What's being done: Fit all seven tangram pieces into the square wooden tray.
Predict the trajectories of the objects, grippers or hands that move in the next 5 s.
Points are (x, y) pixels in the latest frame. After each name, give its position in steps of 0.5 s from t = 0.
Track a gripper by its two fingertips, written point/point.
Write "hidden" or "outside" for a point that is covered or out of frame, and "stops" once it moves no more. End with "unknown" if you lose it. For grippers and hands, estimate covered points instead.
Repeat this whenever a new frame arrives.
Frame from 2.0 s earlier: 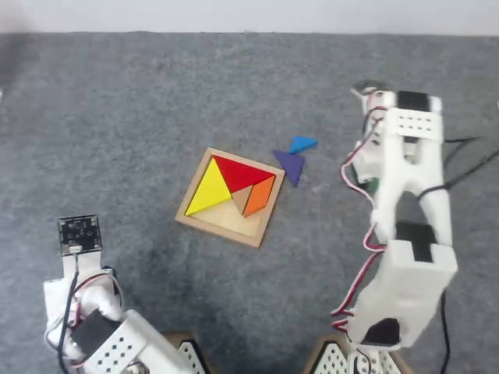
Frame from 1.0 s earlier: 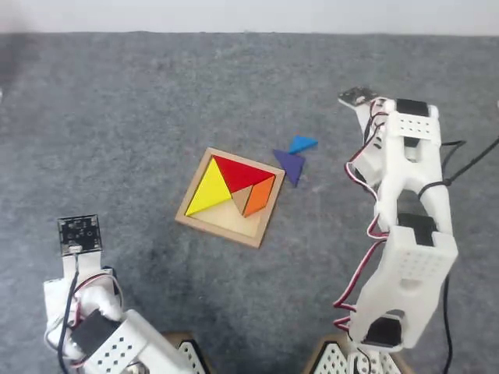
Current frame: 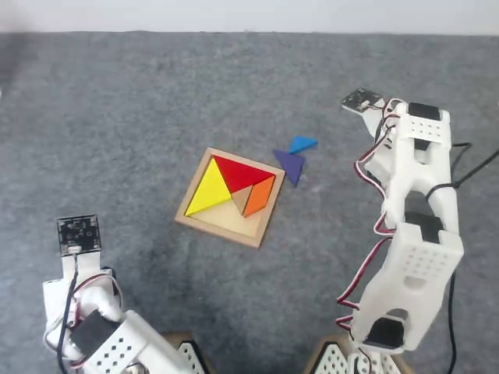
right gripper: (378, 188)/(402, 171) (375, 186)/(398, 169) (374, 193)/(397, 175) (325, 205)/(348, 188) (276, 218)/(299, 201) (228, 226)/(251, 209) (219, 221)/(242, 205) (219, 218)/(243, 205) (216, 218)/(241, 204) (211, 221)/(236, 204) (225, 215)/(251, 198)

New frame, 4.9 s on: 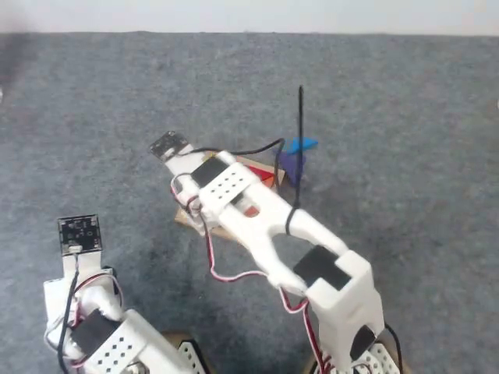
right gripper: (210, 219)/(236, 202) (286, 197)/(312, 182) (362, 175)/(388, 162) (327, 154)/(352, 144) (304, 145)/(328, 141) (297, 141)/(321, 145) (295, 138)/(318, 149) (299, 138)/(319, 150) (300, 139)/(320, 150) (303, 132)/(323, 143) (296, 136)/(317, 146)

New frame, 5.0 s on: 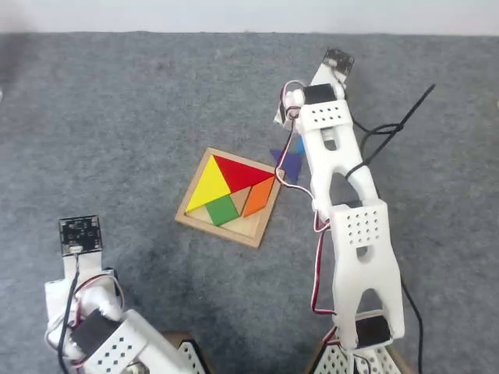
small blue triangle: (306, 144) (308, 146) (308, 146) (252, 153) (213, 169) (209, 187) (204, 206) (203, 208) (203, 207) hidden hidden
left gripper: (95, 290)/(108, 288) (95, 290)/(108, 288) (95, 290)/(108, 288) (95, 290)/(108, 288) (92, 293)/(105, 292) (88, 299)/(100, 297) (84, 305)/(96, 303) stops
right gripper: (296, 136)/(317, 146) (300, 142)/(317, 150) (301, 145)/(316, 151) (245, 150)/(260, 157) (207, 163)/(221, 172) (203, 181)/(217, 190) (199, 199)/(213, 208) (198, 201)/(212, 210) (199, 198)/(212, 208) (188, 203)/(203, 212) (184, 206)/(199, 213)

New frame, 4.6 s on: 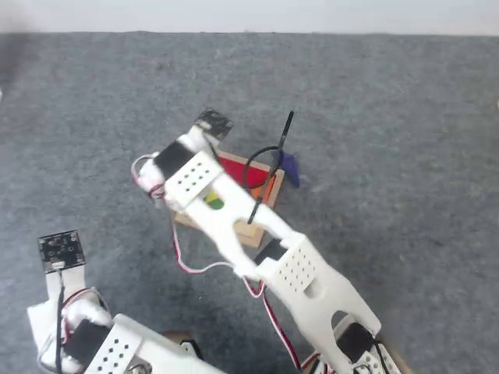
small blue triangle: hidden hidden (193, 208) (194, 206) (195, 206) (195, 208) (193, 211) (193, 212) (196, 211) (198, 210) (225, 220)
right gripper: (186, 204)/(200, 213) (183, 207)/(199, 213) (186, 203)/(201, 209) (189, 197)/(205, 203) (191, 194)/(208, 202) (192, 197)/(209, 204) (191, 201)/(209, 208) (190, 203)/(208, 210) (186, 204)/(204, 210) (188, 203)/(206, 210) (193, 209)/(210, 216)

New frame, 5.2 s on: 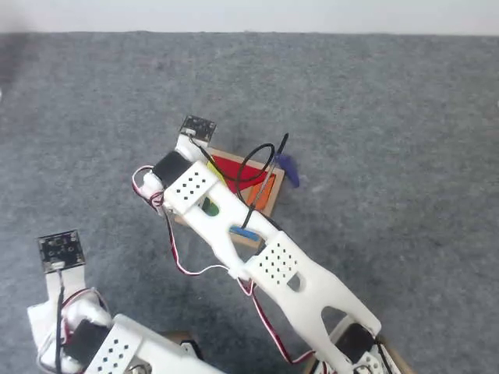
green square piece: (222, 210) (224, 210) (225, 211) (225, 211) (225, 211) (219, 209) (206, 206) (197, 209) (190, 211) stops
small blue triangle: (242, 228) (245, 228) (243, 228) (241, 226) (240, 225) hidden (226, 219) (220, 219) (218, 218) stops
square wooden tray: (232, 196) (232, 196) (232, 196) (232, 196) (232, 196) (229, 196) (214, 193) (203, 194) (195, 196) stops
large yellow triangle: (210, 189) (210, 189) (210, 189) (210, 189) (210, 189) (205, 187) (191, 185) (180, 189) (171, 192) stops
large red triangle: (240, 174) (240, 174) (240, 174) (240, 174) (240, 174) hidden hidden (207, 171) (197, 172) stops
small tan triangle: (242, 199) (242, 199) hidden hidden hidden hidden hidden hidden (202, 196) hidden hidden
right gripper: (195, 213)/(212, 220) (211, 171)/(228, 177) (228, 172)/(245, 174) (240, 219)/(256, 213) (244, 231)/(259, 224) (240, 231)/(254, 224) (231, 223)/(245, 215) (224, 218)/(238, 211) (221, 216)/(235, 208) (216, 215)/(230, 208) (211, 214)/(225, 208)

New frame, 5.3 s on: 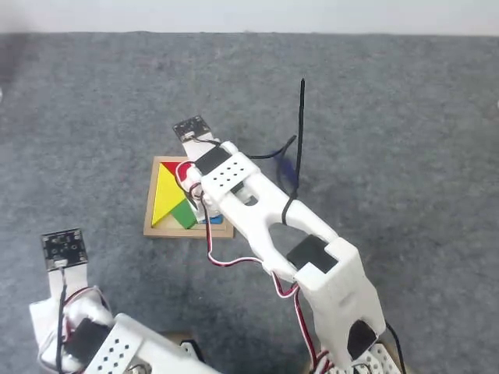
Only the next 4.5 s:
green square piece: (188, 212) (188, 212) (188, 212) (188, 212) (188, 212) hidden hidden hidden (184, 206) (182, 196)
small blue triangle: (214, 217) (215, 217) (216, 217) hidden hidden hidden hidden hidden hidden (203, 202)
square wooden tray: (192, 196) (192, 196) (192, 196) (192, 196) (192, 196) (192, 196) (191, 196) (190, 195) (187, 190) (183, 182)
large yellow triangle: (168, 194) (168, 194) (168, 194) (168, 194) (168, 194) (168, 194) (167, 193) (165, 192) (163, 189) (159, 183)
large red triangle: (193, 173) (193, 173) (193, 173) (193, 173) (193, 173) (193, 173) (193, 172) (192, 172) (188, 167) (181, 159)
right gripper: (208, 213)/(222, 207) (230, 215)/(244, 209) (251, 217)/(265, 211) (220, 222)/(234, 218) (209, 222)/(223, 218) (203, 224)/(217, 220) (202, 224)/(216, 220) (202, 224)/(216, 220) (203, 216)/(218, 212) (204, 197)/(218, 193)

